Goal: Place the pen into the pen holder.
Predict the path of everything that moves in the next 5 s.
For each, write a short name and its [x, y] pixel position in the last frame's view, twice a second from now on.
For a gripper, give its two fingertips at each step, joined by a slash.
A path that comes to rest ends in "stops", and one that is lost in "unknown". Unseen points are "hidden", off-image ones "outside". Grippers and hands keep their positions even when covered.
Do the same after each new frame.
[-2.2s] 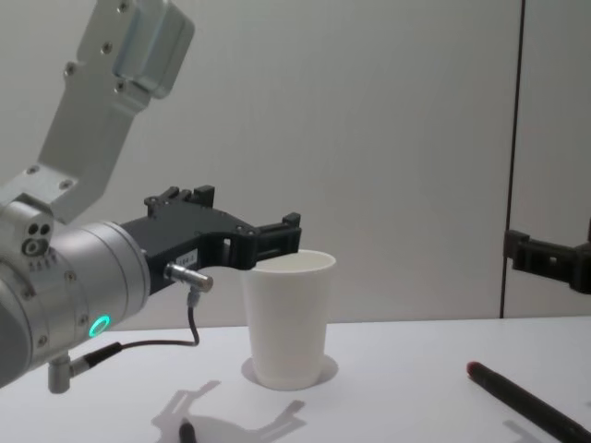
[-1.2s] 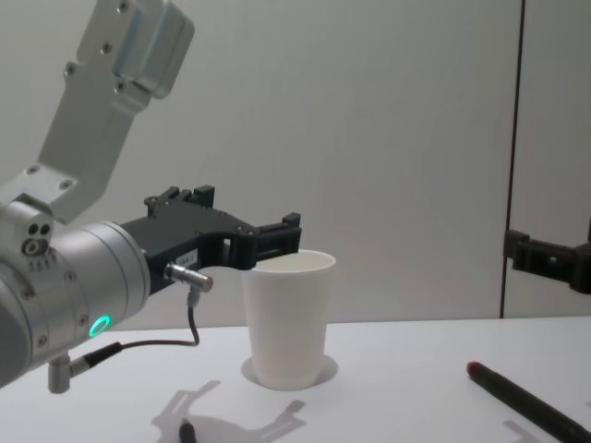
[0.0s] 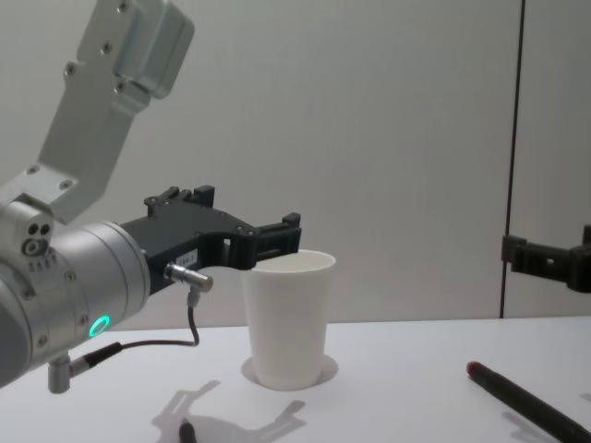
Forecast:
right gripper: [506, 248]/[587, 236] [473, 256]/[546, 243] [441, 264]/[505, 250] [408, 271]/[464, 257] [438, 286]/[493, 270] [459, 314]/[513, 297] [464, 355]/[514, 336] [464, 372]/[510, 353] [468, 376]/[503, 360] [472, 379]/[495, 366] [475, 380]/[488, 371]

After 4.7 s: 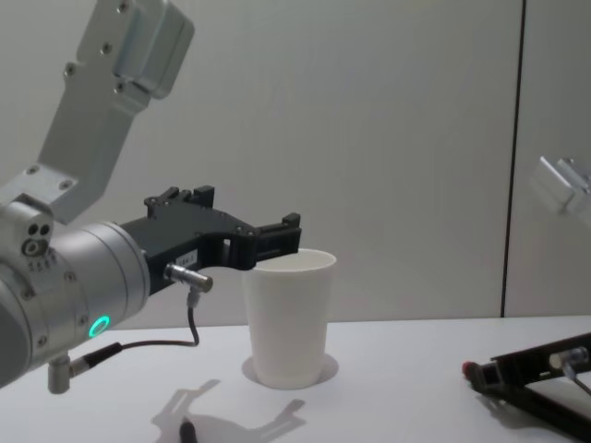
black marker with red ends: [535, 405] [534, 405] [527, 395] [501, 360] [463, 299] [420, 239] [370, 180] [320, 120] [303, 106] [293, 126] [282, 142]
right gripper: [475, 380]/[488, 371] [474, 379]/[487, 370] [465, 368]/[478, 358] [441, 328]/[455, 318] [412, 265]/[427, 254] [377, 202]/[393, 190] [332, 138]/[351, 126] [288, 74]/[309, 62] [272, 58]/[294, 46] [260, 76]/[282, 65] [247, 93]/[269, 82]

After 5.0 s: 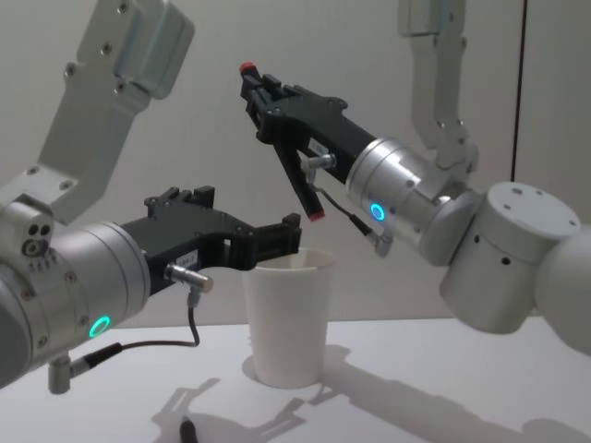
black marker with red ends: [282, 142] [276, 152] [261, 201] [274, 232] [286, 263] [298, 294] [289, 295] [280, 295] stops
right gripper: [247, 93]/[269, 82] [242, 104]/[264, 93] [235, 111]/[261, 105] [254, 102]/[295, 94] [273, 92]/[328, 84] [292, 83]/[361, 73] [353, 133]/[422, 123] [414, 183]/[483, 174] [449, 217]/[518, 207] [459, 229]/[530, 219] [475, 235]/[548, 224]

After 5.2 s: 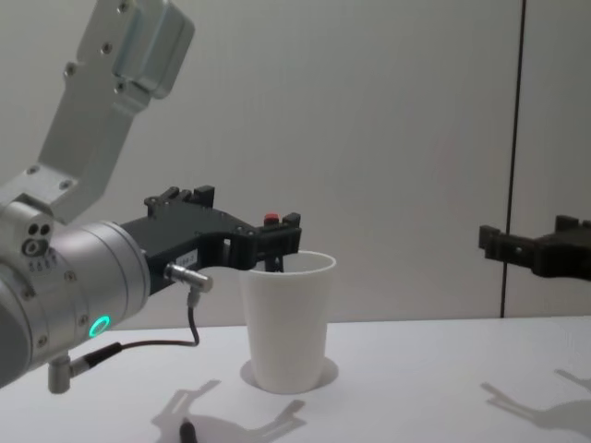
left gripper: [207, 197]/[295, 231] [207, 197]/[295, 231] [207, 208]/[295, 239] [199, 265]/[288, 288] [172, 310]/[272, 333] [166, 353]/[268, 370] [161, 397]/[263, 406] [155, 440]/[259, 441] [149, 441]/[254, 441] [158, 441]/[242, 441] [167, 441]/[230, 441]
right gripper: [484, 238]/[559, 226] [501, 243]/[583, 229] [509, 244]/[589, 231] stops

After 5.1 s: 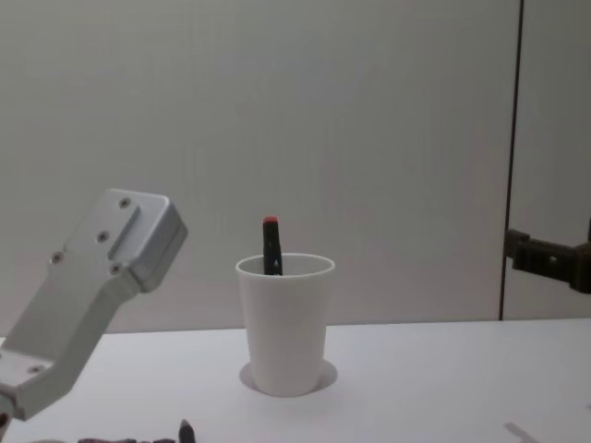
black pen with silver tip: [188, 437] [192, 437] [215, 439] [215, 439] [206, 436] [179, 392] [168, 288] [193, 163] [228, 50] hidden hidden
left gripper: [168, 441]/[227, 441] [180, 441]/[212, 441] [186, 441]/[203, 441] [186, 441]/[203, 441] [180, 440]/[199, 441] [161, 397]/[183, 405] [151, 291]/[174, 300] [176, 168]/[199, 178] [211, 52]/[235, 60] [234, 4]/[258, 8] [244, 0]/[267, 0]
right gripper: [509, 244]/[589, 231] [509, 244]/[589, 231] [509, 244]/[589, 231] [509, 244]/[589, 231] [509, 244]/[589, 231] [509, 244]/[589, 231] [509, 243]/[589, 231] [508, 243]/[589, 230] [488, 221]/[571, 217] [453, 169]/[526, 185] [421, 111]/[483, 151]

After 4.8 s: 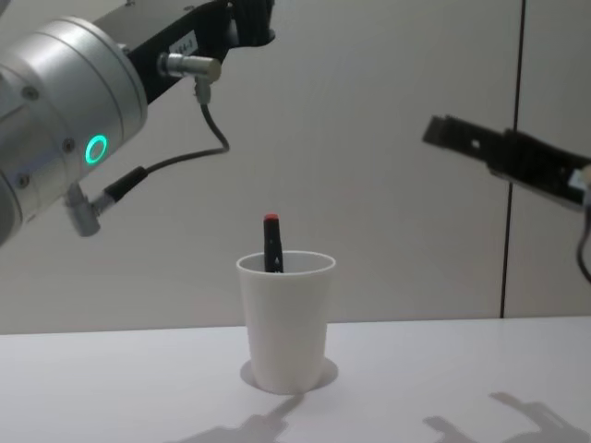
right gripper: [429, 131]/[494, 161] [408, 80]/[465, 138] [390, 16]/[439, 91] [360, 6]/[390, 47] [331, 0]/[347, 9] [307, 0]/[318, 0] [288, 0]/[298, 0] [274, 0]/[283, 0] [268, 0]/[276, 0] [264, 0]/[269, 0] [261, 0]/[265, 0]

